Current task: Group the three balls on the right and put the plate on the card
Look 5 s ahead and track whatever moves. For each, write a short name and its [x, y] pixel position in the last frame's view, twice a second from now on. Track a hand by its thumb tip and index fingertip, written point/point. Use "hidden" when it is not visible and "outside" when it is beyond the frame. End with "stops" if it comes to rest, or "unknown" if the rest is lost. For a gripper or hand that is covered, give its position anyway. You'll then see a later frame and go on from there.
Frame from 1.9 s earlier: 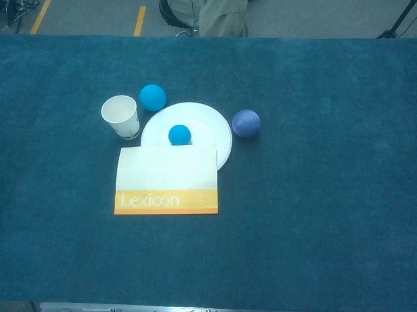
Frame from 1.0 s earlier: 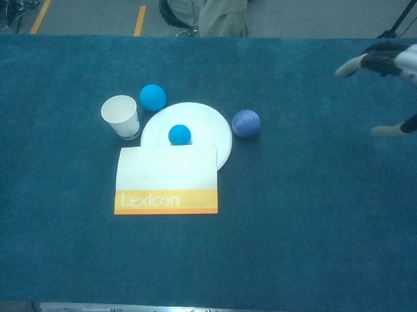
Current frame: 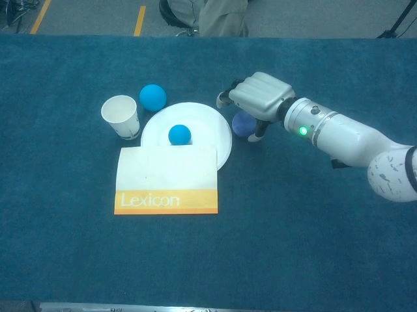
purple ball: [246, 123] [250, 117] [259, 107] [265, 105] [269, 104] hidden [271, 106] stops
small blue ball: [180, 135] [180, 135] [180, 135] [180, 135] [180, 135] [180, 135] [180, 135] [180, 135] [180, 136] [183, 136] [202, 124]
five-fingered robot hand: [250, 139]/[220, 105] [256, 132]/[233, 104] [266, 122]/[248, 95] [272, 120]/[252, 90] [268, 121]/[243, 88] [234, 135]/[203, 102] [203, 147]/[174, 117] [188, 145]/[165, 120] [193, 147]/[166, 128] [195, 147]/[171, 131] [208, 136]/[189, 119]

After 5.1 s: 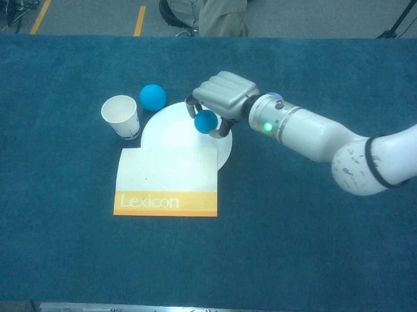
small blue ball: [206, 122] [260, 126] [281, 135] [280, 140] stops
five-fingered robot hand: [211, 133]/[194, 116] [265, 138]/[246, 122] [287, 146]/[267, 130] [287, 147]/[263, 130] [270, 131]/[243, 110] [229, 111]/[202, 89] [182, 112]/[150, 90] [164, 107]/[132, 83] [164, 105]/[136, 81] [163, 109]/[138, 87] [166, 103]/[142, 78]

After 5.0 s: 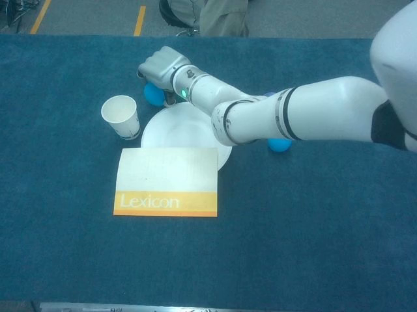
small blue ball: [280, 140] [280, 140] [280, 140] [280, 140] [280, 140] [268, 148] [267, 151] [267, 151] [273, 151] [285, 144] [292, 146]
large blue ball: [157, 92] [167, 84] [247, 85] [293, 96] [302, 112] [301, 119] [297, 118] hidden hidden [295, 120] [295, 120]
five-fingered robot hand: [166, 103]/[142, 78] [177, 96]/[153, 75] [258, 97]/[231, 76] [304, 108]/[277, 86] [315, 124]/[286, 102] [319, 129]/[283, 102] [306, 134]/[268, 105] [281, 159]/[244, 143] [281, 161]/[259, 153] [296, 146]/[275, 138] [282, 142]/[262, 134]

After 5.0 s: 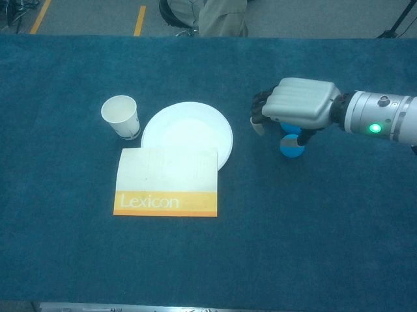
white and yellow Lexicon card: [167, 182] [167, 182] [167, 182] [167, 182] [153, 182] [137, 180] [133, 180] stops
five-fingered robot hand: [282, 142]/[262, 134] [263, 151]/[220, 131] [243, 167]/[188, 144] [229, 178]/[174, 159] [208, 175]/[152, 155] [188, 170]/[131, 146] [208, 156]/[153, 129] [239, 144]/[186, 114] [249, 151]/[198, 123] [238, 156]/[189, 131] [224, 148]/[187, 131]

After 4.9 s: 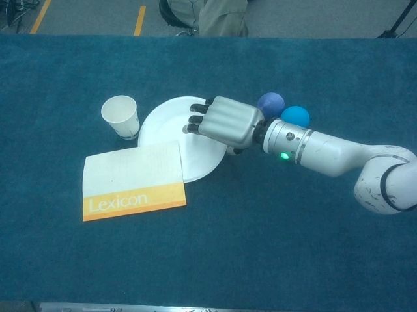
white paper plate: [184, 139] [169, 135] [184, 121] [201, 113] [178, 116] [137, 128] [124, 150] [137, 167] [139, 168] [145, 172] [152, 176]
white paper cup: [121, 116] [111, 117] stops
five-fingered robot hand: [227, 150]/[185, 131] [210, 138]/[195, 133] [218, 113]/[208, 112] [217, 89]/[208, 87] [187, 84]/[177, 81] [144, 97]/[132, 94] [130, 129]/[121, 129] [158, 153]/[149, 154] [175, 167]/[145, 160] [186, 180]/[139, 168] [198, 183]/[137, 163]

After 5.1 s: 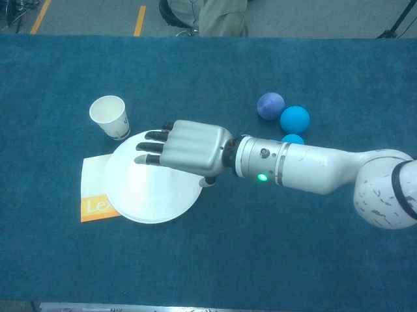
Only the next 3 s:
white paper plate: [154, 176] [154, 176] [143, 175] [139, 175] stops
five-fingered robot hand: [201, 183]/[136, 161] [217, 178]/[156, 159] [195, 177]/[133, 157] [224, 150]/[164, 114] [302, 101]/[254, 37] [385, 80]/[357, 0] outside

